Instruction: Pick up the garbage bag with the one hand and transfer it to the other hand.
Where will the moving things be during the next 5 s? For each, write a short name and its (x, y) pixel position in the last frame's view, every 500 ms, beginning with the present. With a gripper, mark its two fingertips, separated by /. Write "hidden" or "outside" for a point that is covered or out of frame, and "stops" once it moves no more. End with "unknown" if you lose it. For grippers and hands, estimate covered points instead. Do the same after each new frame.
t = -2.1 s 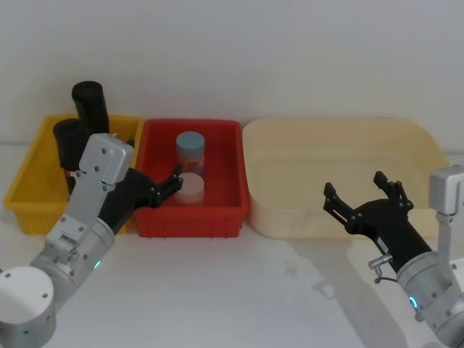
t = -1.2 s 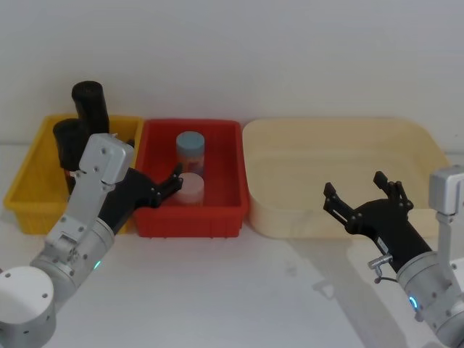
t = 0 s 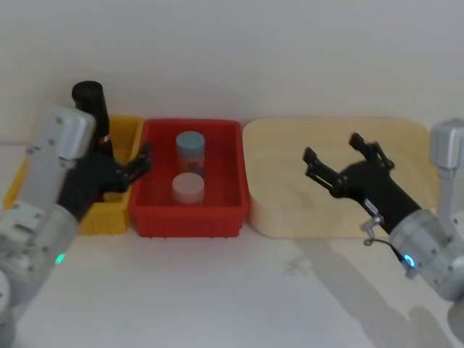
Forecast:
left gripper: (99, 125)/(148, 148) (20, 135)/(78, 159) (16, 138)/(73, 157) (28, 137)/(83, 152) (41, 135)/(94, 147) (53, 133)/(104, 142) (62, 132)/(111, 141) (69, 133)/(110, 139) (71, 133)/(108, 140) (71, 133)/(105, 141) (72, 133)/(103, 141)
right gripper: (308, 152)/(355, 138) (245, 125)/(286, 107) (195, 121)/(234, 100) (191, 130)/(229, 108) (187, 138)/(224, 116) (183, 146)/(219, 124) (178, 158)/(213, 133) (174, 167)/(205, 143) (173, 176)/(203, 152) (172, 185)/(202, 161) (171, 194)/(202, 170)

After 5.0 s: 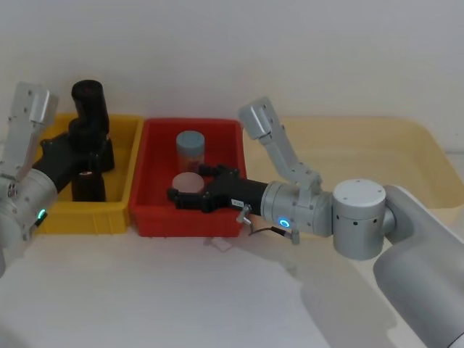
black garbage bag roll: (86, 162) (86, 162) (86, 162) (87, 157) (98, 126) (136, 69) (204, 46) (276, 51) (318, 64) (330, 70) (335, 72)
clear jar with pink lid: (188, 194) (188, 194) (189, 193) (190, 188) (195, 166) (225, 121) (289, 88) (359, 91) (390, 137) (391, 162) (390, 162)
left gripper: (72, 133)/(103, 141) (72, 133)/(103, 141) (72, 133)/(103, 141) (72, 128)/(104, 136) (82, 94)/(114, 100) (118, 35)/(153, 41) (192, 10)/(226, 18) (267, 14)/(300, 22) (311, 25)/(343, 34) (324, 31)/(356, 40) (328, 34)/(361, 42)
right gripper: (171, 194)/(202, 170) (172, 193)/(201, 171) (174, 190)/(200, 172) (176, 185)/(199, 169) (182, 160)/(206, 142) (212, 111)/(239, 90) (277, 78)/(307, 59) (346, 80)/(380, 65) (384, 106)/(424, 93) (384, 116)/(428, 103) (370, 115)/(414, 99)

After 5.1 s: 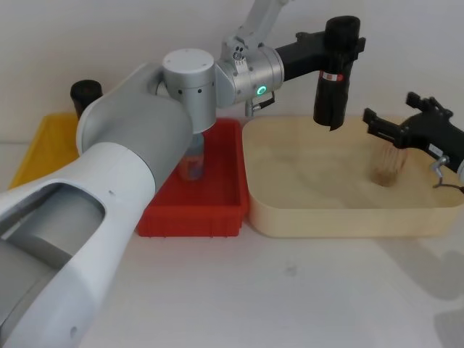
black garbage bag roll: (336, 72) (336, 73) (336, 73) (336, 73) (335, 73) (335, 73) (337, 73) (339, 72) (342, 71) (362, 75) (360, 120)
left gripper: (329, 34)/(362, 43) (330, 35)/(363, 43) (330, 35)/(363, 43) (330, 35)/(363, 43) (331, 35)/(363, 43) (331, 35)/(363, 43) (331, 34)/(365, 44) (333, 33)/(368, 46) (334, 32)/(372, 47) stops
right gripper: (368, 115)/(412, 98) (333, 111)/(374, 91) (319, 106)/(360, 86) (312, 101)/(353, 81) (307, 94)/(347, 76) (308, 88)/(345, 76) (312, 84)/(345, 77) (316, 83)/(347, 76) (320, 82)/(350, 76) (340, 85)/(370, 80) (342, 93)/(378, 85)

